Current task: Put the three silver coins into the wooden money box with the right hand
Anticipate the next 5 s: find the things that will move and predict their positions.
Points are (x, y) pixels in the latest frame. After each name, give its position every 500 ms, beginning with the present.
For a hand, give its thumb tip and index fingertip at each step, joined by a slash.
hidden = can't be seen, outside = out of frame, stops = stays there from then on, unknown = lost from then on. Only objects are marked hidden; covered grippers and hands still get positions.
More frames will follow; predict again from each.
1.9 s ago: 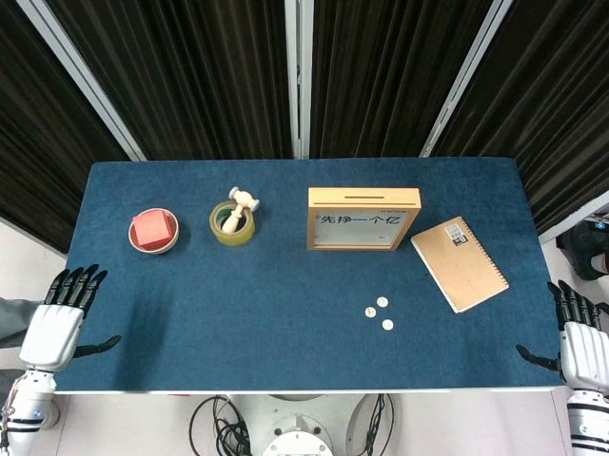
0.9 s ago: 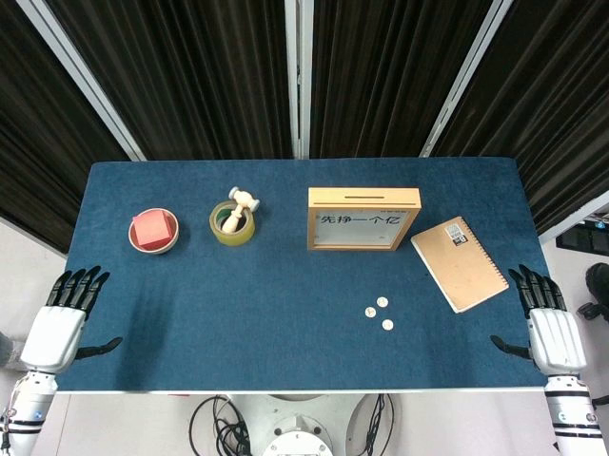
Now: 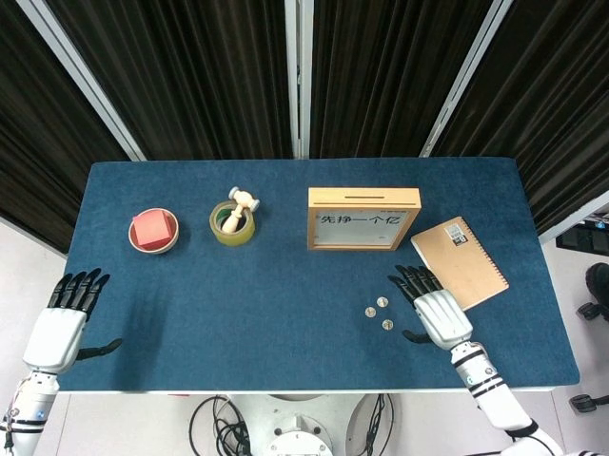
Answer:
left robot hand: (122, 340)/(109, 276) (115, 340)/(102, 275) (111, 339)/(97, 274) (108, 338)/(93, 274) (106, 338)/(91, 274) (104, 338)/(89, 273) (102, 336)/(88, 272) (100, 335)/(85, 271) stops
right robot hand: (402, 332)/(388, 276) (391, 325)/(380, 293) (386, 326)/(376, 300) (384, 322)/(372, 305) (382, 321)/(370, 308) (380, 320)/(369, 309) (378, 318)/(369, 309) stops

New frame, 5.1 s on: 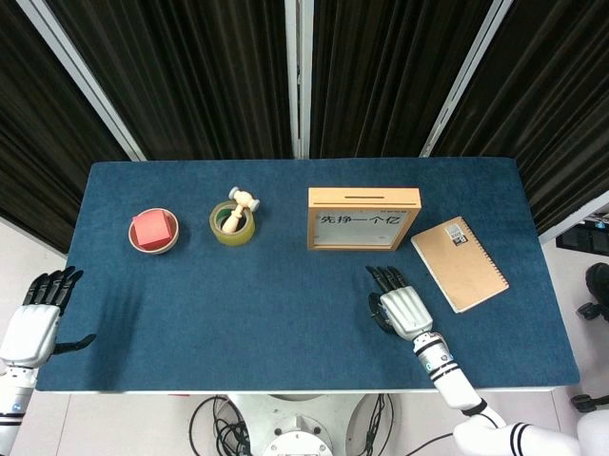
silver coin: (374, 313) (388, 294) (429, 243) (404, 190) (385, 188) (381, 195) (374, 197) hidden (355, 238) stops
right robot hand: (374, 315)/(372, 310) (391, 297)/(388, 290) (432, 248)/(431, 239) (407, 194)/(407, 187) (386, 192)/(386, 184) (383, 197)/(381, 191) (376, 199)/(375, 193) (377, 198)/(376, 172) (397, 225)/(396, 175) (429, 288)/(422, 242) (423, 333)/(410, 298)

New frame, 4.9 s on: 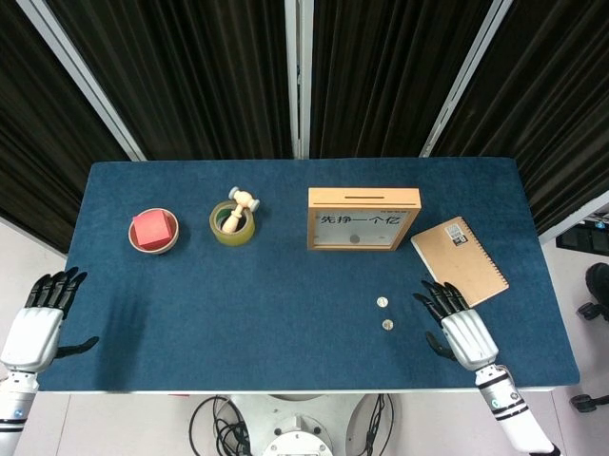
silver coin: (387, 325) (387, 325) (387, 325) (387, 325) (387, 325) (388, 325) (396, 330) (397, 331) (396, 330) (398, 329) (425, 259)
right robot hand: (426, 333)/(414, 294) (409, 337)/(396, 314) (404, 338)/(392, 317) (399, 338)/(388, 319) (396, 336)/(385, 321) (395, 335)/(385, 321) (398, 333)/(393, 328) (400, 334)/(394, 327) (399, 333)/(393, 326) (400, 332)/(396, 326) (429, 262)/(426, 256)

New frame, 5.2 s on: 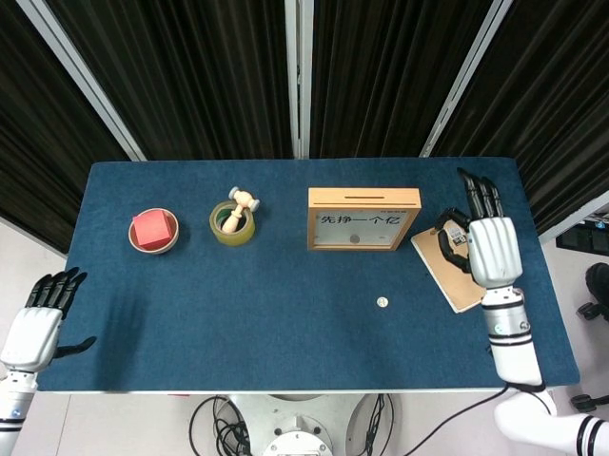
silver coin: (436, 232) (418, 191) (398, 190) (381, 193) (377, 195) (374, 197) hidden hidden (364, 239) stops
left robot hand: (95, 338)/(87, 274) (96, 340)/(87, 275) (94, 341)/(85, 276) (90, 342)/(81, 276) (86, 344)/(76, 277) stops
right robot hand: (441, 235)/(438, 228) (421, 194)/(420, 186) (401, 194)/(399, 185) (385, 197)/(383, 188) (381, 199)/(379, 190) (377, 199)/(376, 192) (376, 199)/(374, 183) (374, 199)/(371, 169) (386, 222)/(378, 179) (411, 274)/(393, 229) (407, 311)/(389, 269)

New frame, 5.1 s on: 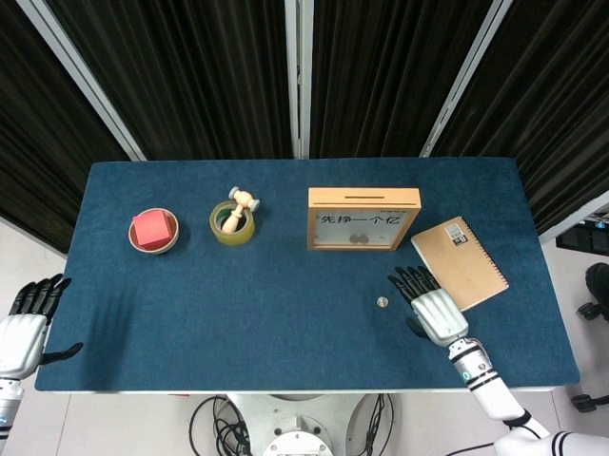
right robot hand: (406, 318)/(388, 276) (399, 318)/(389, 276) (394, 315)/(386, 286) (391, 315)/(382, 293) (388, 313)/(382, 295) (387, 311)/(381, 298) (387, 310)/(382, 299) stops

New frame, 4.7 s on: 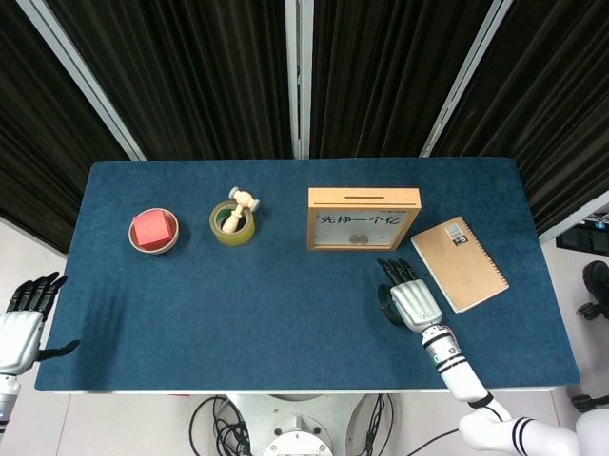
silver coin: (383, 306) (391, 298) (415, 280) (415, 230) (393, 194) (382, 191) (378, 194) (376, 194) (375, 194) (374, 219) (376, 237)
right robot hand: (384, 309)/(382, 302) (392, 301)/(390, 295) (418, 283)/(415, 276) (417, 233)/(415, 226) (395, 197)/(395, 190) (384, 194)/(384, 187) (381, 196)/(380, 189) (379, 197)/(378, 190) (378, 197)/(377, 190) (377, 200)/(379, 169) (399, 218)/(402, 167)

